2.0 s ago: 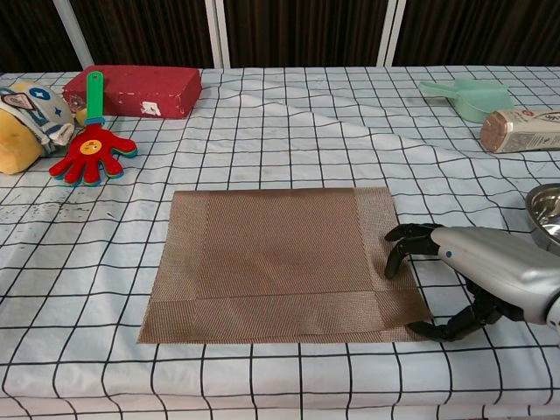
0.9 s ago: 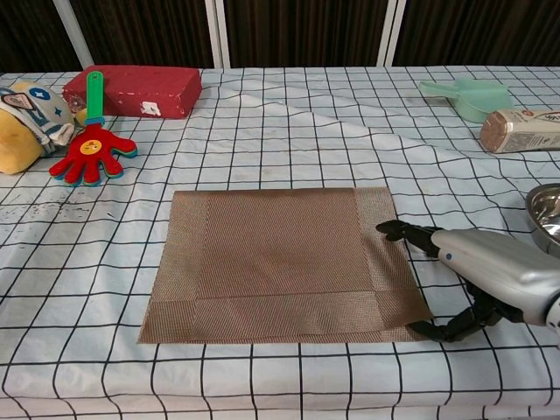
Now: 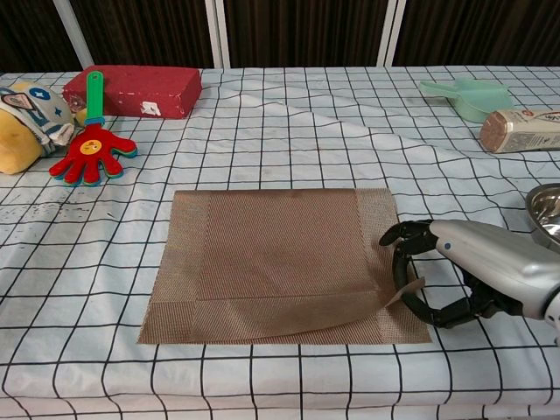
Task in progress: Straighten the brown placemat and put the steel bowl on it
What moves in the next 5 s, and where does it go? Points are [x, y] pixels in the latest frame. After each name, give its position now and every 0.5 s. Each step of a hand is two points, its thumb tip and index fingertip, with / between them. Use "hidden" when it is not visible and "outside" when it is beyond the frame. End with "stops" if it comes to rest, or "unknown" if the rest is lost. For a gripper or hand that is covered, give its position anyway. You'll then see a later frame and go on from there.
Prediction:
brown woven placemat: [283, 267] [283, 265] [282, 223] [325, 191] [340, 181] [337, 185] stops
left robot hand: outside outside outside outside outside outside outside outside [67, 200]/[127, 100] [181, 241]/[257, 161] [205, 264]/[281, 199]
right robot hand: [403, 295]/[402, 290] [387, 249]/[385, 240] [371, 108]/[375, 94] [408, 63]/[413, 56] [415, 62]/[425, 37] [444, 66]/[463, 17] outside outside outside outside outside

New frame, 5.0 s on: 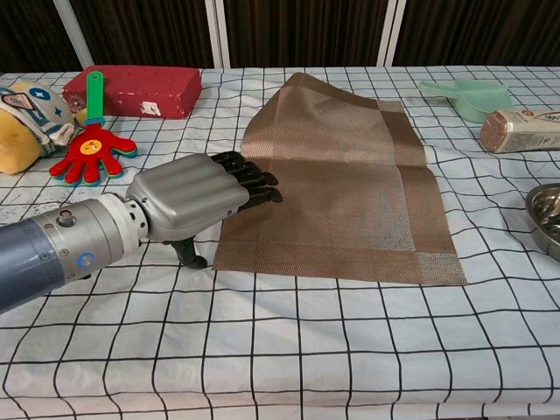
brown woven placemat: [337, 186] [339, 187] [346, 186] [346, 186] [346, 186] [332, 203] [291, 230] [208, 235] [186, 225] [189, 228] [188, 230]
left robot hand: [205, 264]/[281, 199] [210, 265]/[267, 223] [229, 256]/[264, 238] [245, 257]/[263, 243] [250, 251]/[245, 245] [209, 252]/[200, 249] [135, 251]/[121, 247] [22, 196]/[12, 189] [26, 151]/[32, 130] [40, 175]/[86, 102] outside

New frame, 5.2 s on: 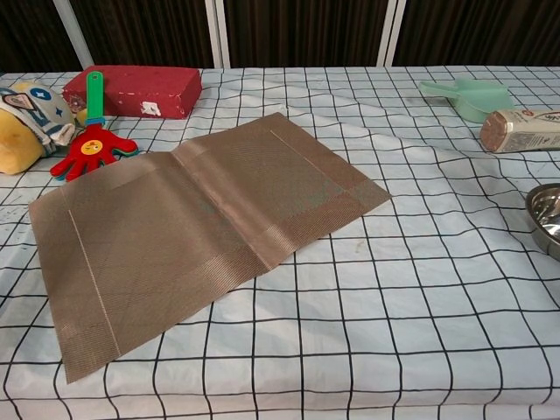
brown woven placemat: [188, 231] [188, 231] [188, 231] [188, 231] [188, 231] [188, 231] [188, 231] [184, 231] [182, 231] [179, 231] [177, 231]
right robot hand: outside [482, 134]/[429, 45] [431, 170]/[381, 99] [403, 190]/[357, 131] [395, 197]/[352, 141] [388, 201]/[348, 145] [381, 203]/[345, 152] [375, 202]/[341, 153] [371, 200]/[340, 155] [365, 195]/[338, 154] [358, 185]/[337, 158]

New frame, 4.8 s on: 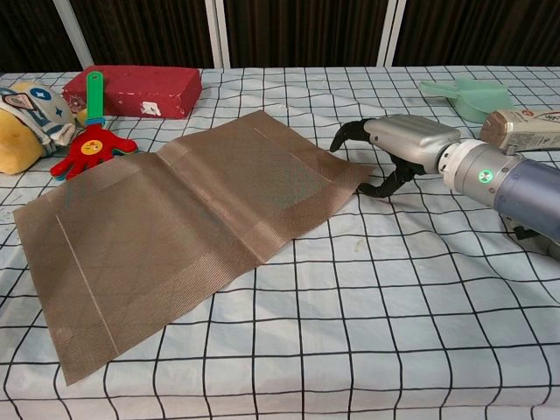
brown woven placemat: [177, 231] [177, 231] [177, 232] [214, 240] [260, 249] [272, 258] [270, 263] [287, 268] [289, 269] [267, 263] [283, 268]
right robot hand: [359, 186]/[333, 150] [357, 184]/[347, 173] [357, 182]/[352, 175] [397, 189]/[395, 182] [453, 208]/[450, 201] [468, 255]/[466, 247] [468, 287]/[465, 279] [487, 298]/[485, 289] [484, 307]/[482, 298] [453, 312]/[451, 303] [480, 307]/[478, 297]

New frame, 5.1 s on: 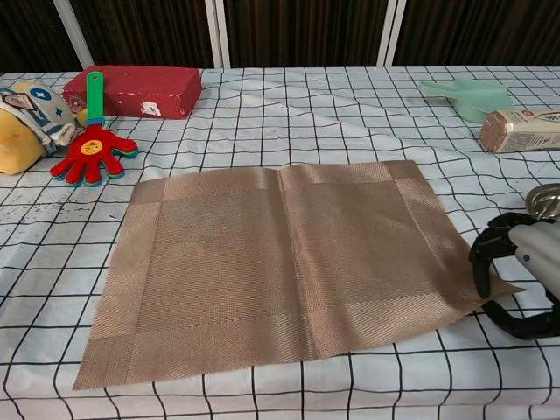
brown woven placemat: [286, 269] [298, 276] [280, 272] stops
steel bowl: [555, 220] [555, 220] [555, 220] [555, 220] [555, 220] [555, 220] [555, 220] [553, 217] [546, 213] [519, 211] [453, 203]
right robot hand: [486, 305]/[484, 296] [498, 327]/[495, 318] [474, 338]/[467, 315] [487, 341]/[454, 228] [547, 291]/[518, 171] outside outside outside outside [546, 212]/[538, 204] [488, 156]/[470, 166]

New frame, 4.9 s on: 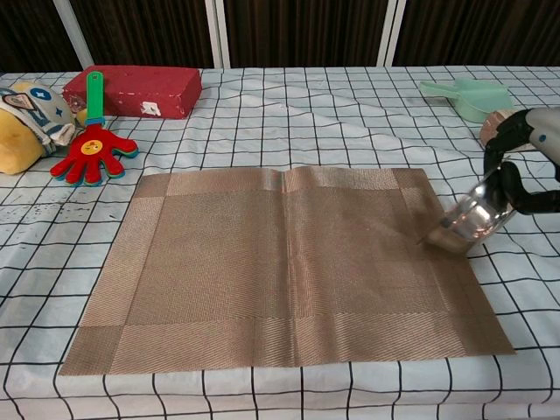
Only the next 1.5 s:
steel bowl: [473, 213] [378, 178] [302, 199] [291, 217]
right robot hand: [507, 166]/[490, 176] [408, 130]/[390, 141] [331, 161]/[316, 163] [338, 210]/[328, 175]

